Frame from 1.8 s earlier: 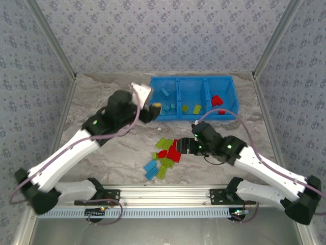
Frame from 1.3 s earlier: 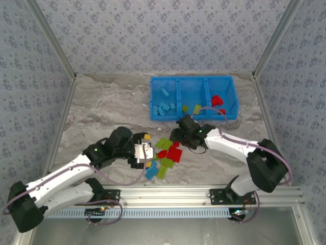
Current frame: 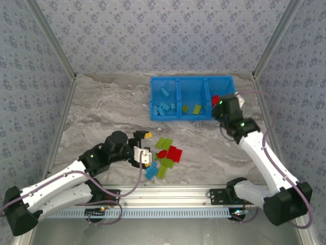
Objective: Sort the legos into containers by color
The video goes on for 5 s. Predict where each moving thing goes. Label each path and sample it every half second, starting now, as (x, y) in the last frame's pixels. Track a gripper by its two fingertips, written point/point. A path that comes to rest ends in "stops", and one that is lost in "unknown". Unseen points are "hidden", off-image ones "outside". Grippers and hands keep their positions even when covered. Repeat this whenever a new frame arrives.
red lego brick: hidden (216, 101) (216, 104) (215, 107) stops
long red lego brick: (177, 156) (177, 156) (177, 156) (177, 156) (177, 156) (180, 156) (189, 157) (194, 157) hidden (219, 104) (221, 106)
robot's right gripper: (216, 109)/(220, 112) (224, 96)/(231, 101) (205, 101)/(217, 107) (167, 151)/(180, 150) (174, 157)/(185, 158) (178, 158)/(188, 158) (185, 154)/(197, 156) (190, 158)/(196, 159) (208, 119)/(213, 121) (219, 99)/(227, 102) (203, 112)/(213, 115)

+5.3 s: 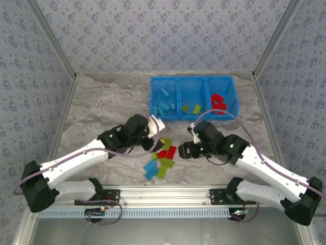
long green lego brick: (167, 144) (167, 144) (167, 144) (167, 145) hidden hidden hidden (188, 108) stops
robot's left gripper: (151, 126)/(162, 140) (156, 135)/(169, 137) (166, 137)/(175, 140) (168, 140)/(173, 142) (180, 126)/(185, 128) (194, 93)/(201, 96) (192, 91)/(203, 98) (156, 126)/(172, 141) (138, 155)/(153, 169) (135, 155)/(151, 167) (151, 151)/(167, 165)
robot's right gripper: (180, 151)/(190, 149) (183, 158)/(193, 156) (188, 156)/(199, 155) (190, 156)/(201, 155) (196, 149)/(208, 149) (202, 143)/(215, 144) (202, 143)/(216, 143) (180, 153)/(195, 153) (168, 153)/(183, 155) (173, 152)/(180, 154) (208, 135)/(213, 137)

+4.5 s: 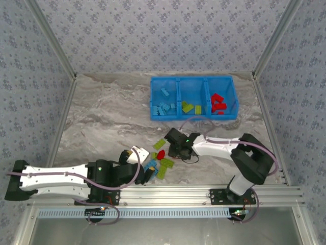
small green lego brick: (155, 156) hidden hidden (155, 156) (155, 156) hidden hidden hidden hidden hidden (199, 108)
robot's left gripper: (134, 155)/(151, 167) (151, 152)/(167, 165) (152, 152)/(168, 164) (142, 148)/(160, 155) (145, 144)/(159, 144) (149, 152)/(156, 151) (154, 154)/(158, 154) (173, 123)/(177, 123) (189, 96)/(194, 97) (179, 98)/(187, 100) (146, 138)/(157, 145)
robot's right gripper: (173, 152)/(180, 154) (208, 135)/(212, 138) (223, 110)/(227, 113) (218, 94)/(226, 101) (190, 131)/(201, 132) (188, 146)/(199, 147) (184, 148)/(196, 149) (188, 145)/(199, 146) (194, 144)/(206, 146) (194, 145)/(206, 147) (171, 150)/(187, 145)

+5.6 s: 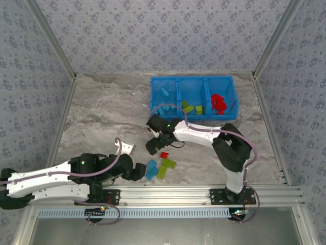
robot's left gripper: (125, 161)/(143, 167) (123, 160)/(142, 166) (125, 158)/(144, 163) (127, 156)/(146, 162) (131, 155)/(150, 161) (149, 150)/(165, 154) (163, 150)/(171, 152) (159, 153)/(169, 155) (165, 150)/(171, 152) (211, 106)/(217, 108) (213, 93)/(221, 97)
robot's right gripper: (152, 149)/(167, 140) (155, 148)/(165, 142) (161, 128)/(171, 125) (193, 98)/(204, 100) (190, 93)/(206, 96) (188, 143)/(202, 143) (185, 164)/(199, 162) (184, 163)/(199, 162) (184, 161)/(199, 160) (205, 136)/(222, 138) (210, 136)/(229, 138)

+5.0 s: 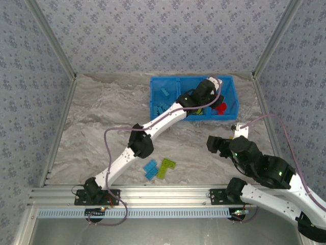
long green lego brick: (169, 163) (169, 163) (169, 163) (169, 163) (168, 163) (176, 145) (187, 111) (190, 108) stops
robot's left gripper: (213, 93)/(221, 97) (211, 98)/(219, 104) (155, 112)/(169, 122) (131, 152)/(147, 163) (128, 157)/(145, 167) (130, 154)/(148, 163) (126, 153)/(144, 156) (126, 160)/(144, 160) (138, 162)/(157, 162) (141, 168)/(158, 160) (142, 167)/(152, 161)
robot's right gripper: (210, 136)/(229, 138) (209, 139)/(227, 140) (181, 155)/(198, 151) (170, 174)/(183, 162) (169, 171)/(175, 164) (173, 157)/(177, 153) (192, 109)/(197, 109) (186, 101)/(196, 101) (175, 127)/(188, 123) (174, 143)/(188, 138) (176, 148)/(189, 143)

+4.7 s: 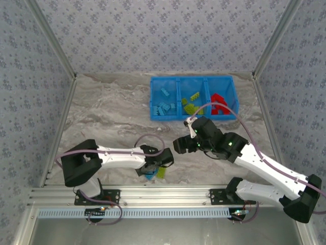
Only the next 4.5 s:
robot's left gripper: (142, 168)/(155, 161) (142, 164)/(151, 158) (141, 126)/(151, 121) (152, 88)/(162, 84) (155, 87)/(169, 83) (143, 119)/(160, 120) (136, 164)/(151, 171) (147, 175)/(153, 179) (148, 172)/(152, 174) (149, 125)/(154, 126)
robot's right gripper: (175, 144)/(189, 139) (176, 153)/(189, 147) (180, 155)/(192, 151) (183, 151)/(196, 149) (185, 149)/(197, 148) (185, 149)/(197, 148) (182, 148)/(195, 147) (182, 148)/(195, 148) (179, 155)/(191, 153) (178, 153)/(191, 151)

